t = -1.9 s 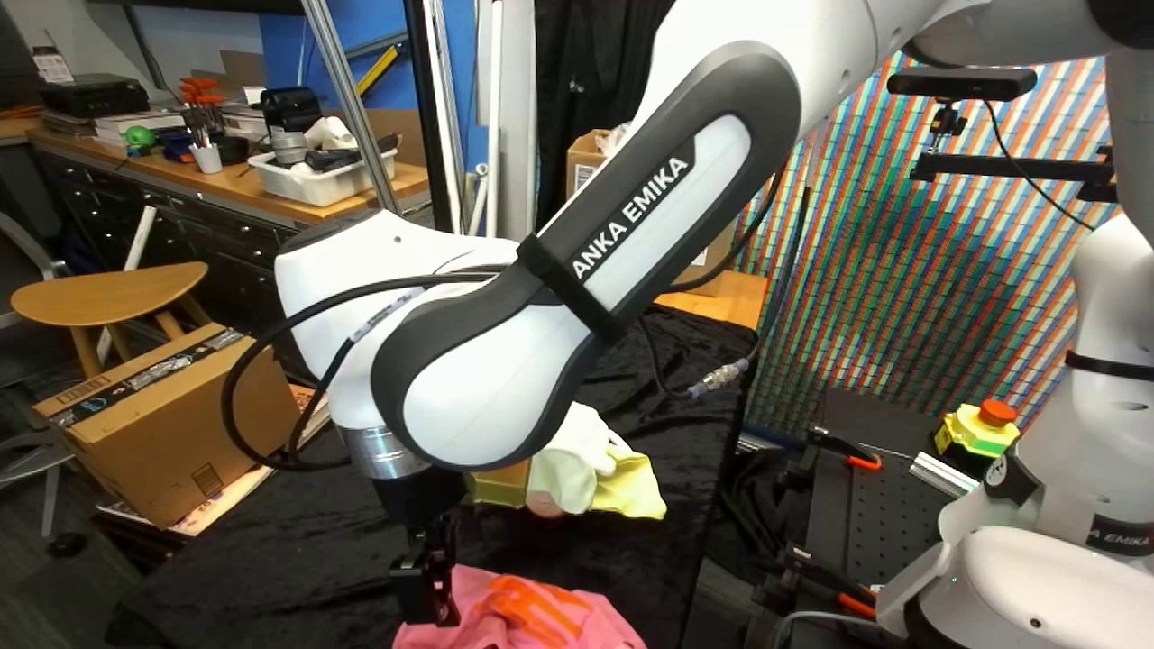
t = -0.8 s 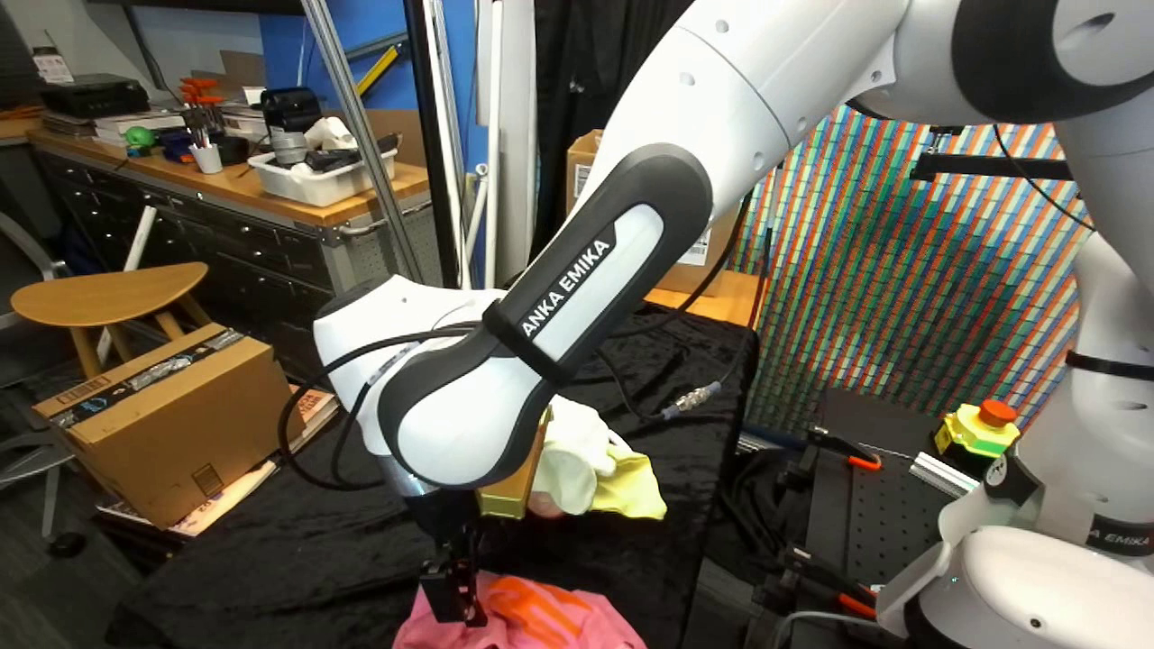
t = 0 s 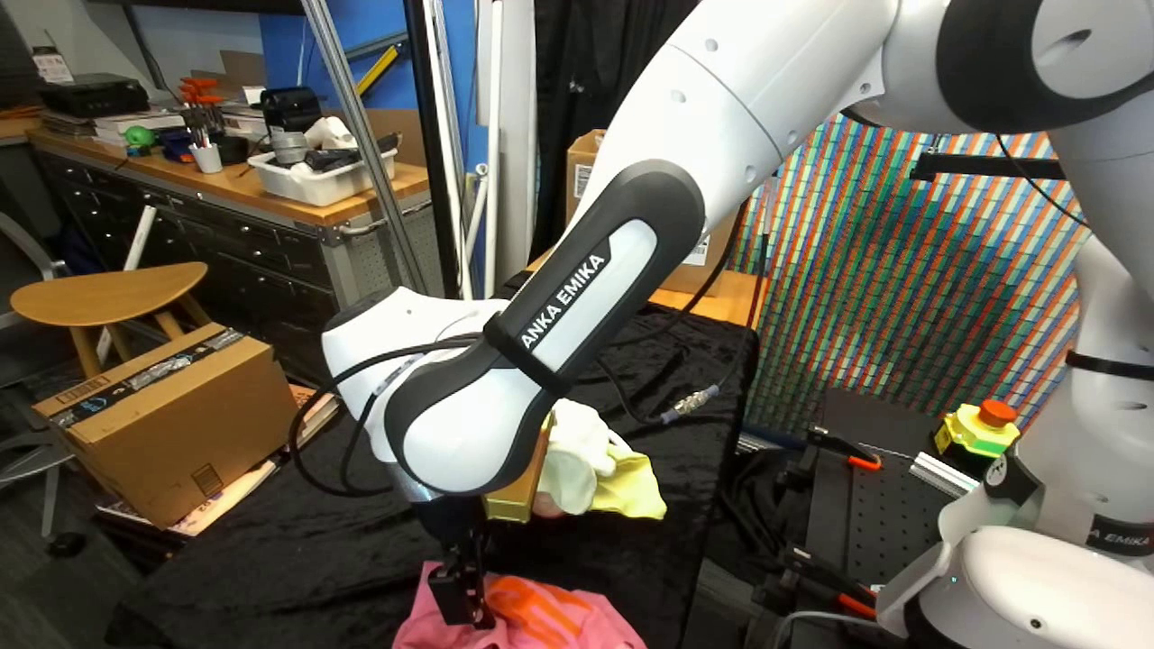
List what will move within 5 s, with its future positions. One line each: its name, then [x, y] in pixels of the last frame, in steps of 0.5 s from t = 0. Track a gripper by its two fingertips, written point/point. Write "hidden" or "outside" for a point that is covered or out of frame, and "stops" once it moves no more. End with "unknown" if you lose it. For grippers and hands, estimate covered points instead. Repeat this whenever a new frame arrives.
pink garment with orange print: [517, 620] [511, 618] [499, 608] [484, 601] stops
gripper: [506, 549]/[488, 618] [503, 571]/[496, 604] [471, 563]/[469, 568] [426, 499]/[423, 504] [444, 467]/[443, 468] [476, 512]/[473, 518] [517, 554]/[501, 598] [536, 550]/[516, 612] [548, 560]/[529, 622] [552, 573]/[533, 635] [559, 577]/[542, 639]

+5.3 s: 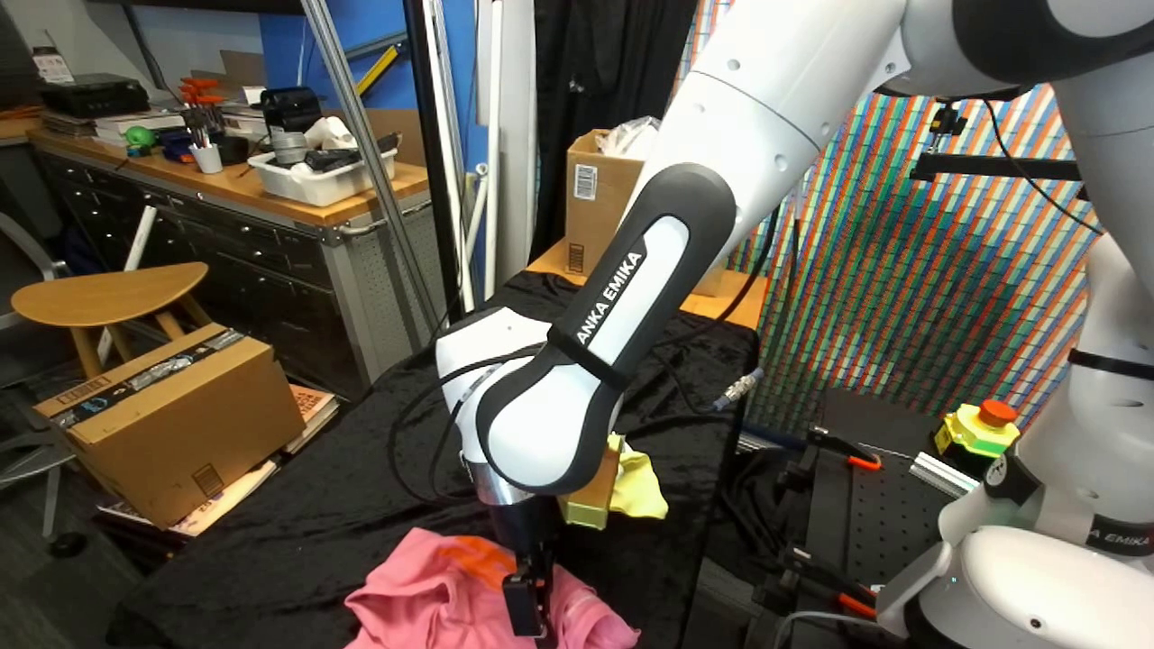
pink garment with orange print: [483, 600] [484, 600] [485, 600] [472, 597] [453, 577] [457, 523] [478, 466] [496, 443] [544, 437] [589, 442] [597, 446]
pale yellow cloth: [568, 456] [568, 456] [568, 456] [568, 456] [570, 458] [576, 460] [584, 462] [587, 462] [592, 465] stops
gripper: [566, 578]/[549, 641] [578, 579]/[564, 637] [583, 597]/[578, 619] [573, 604]/[572, 607] [525, 556]/[523, 560] [510, 480]/[507, 482] [514, 421]/[511, 421] [536, 402]/[534, 402] [602, 399]/[599, 400] [677, 432]/[675, 433] [678, 443]/[670, 454]

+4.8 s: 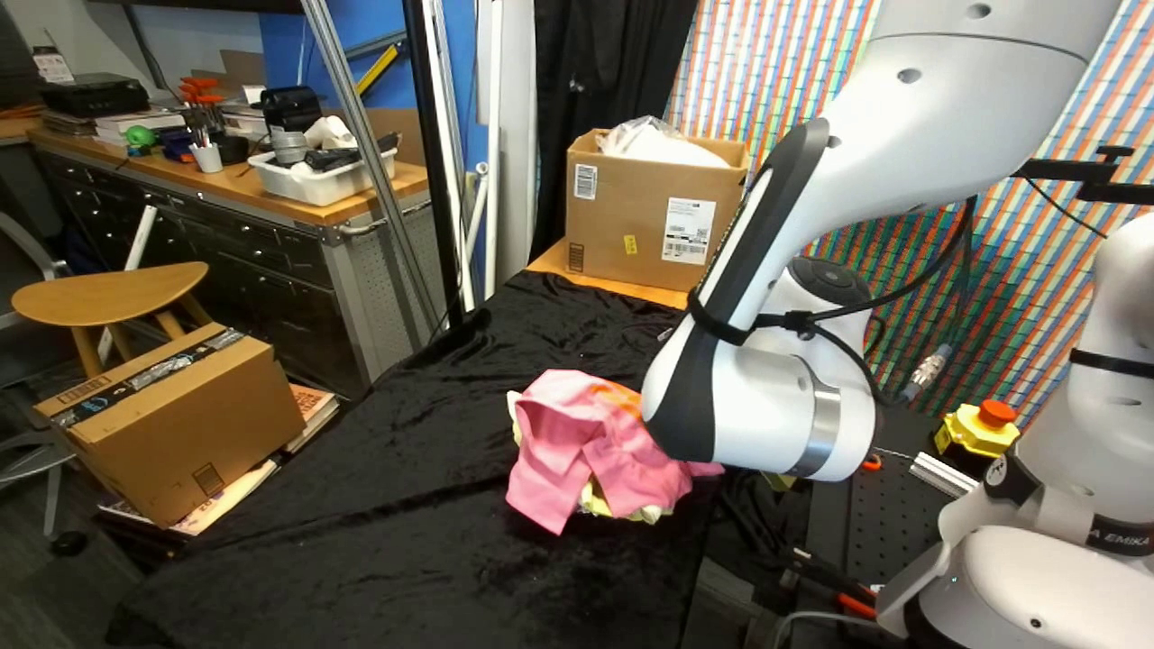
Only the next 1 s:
gripper: [683, 448]/[681, 451] [667, 421]/[646, 451] [649, 373]/[613, 423]

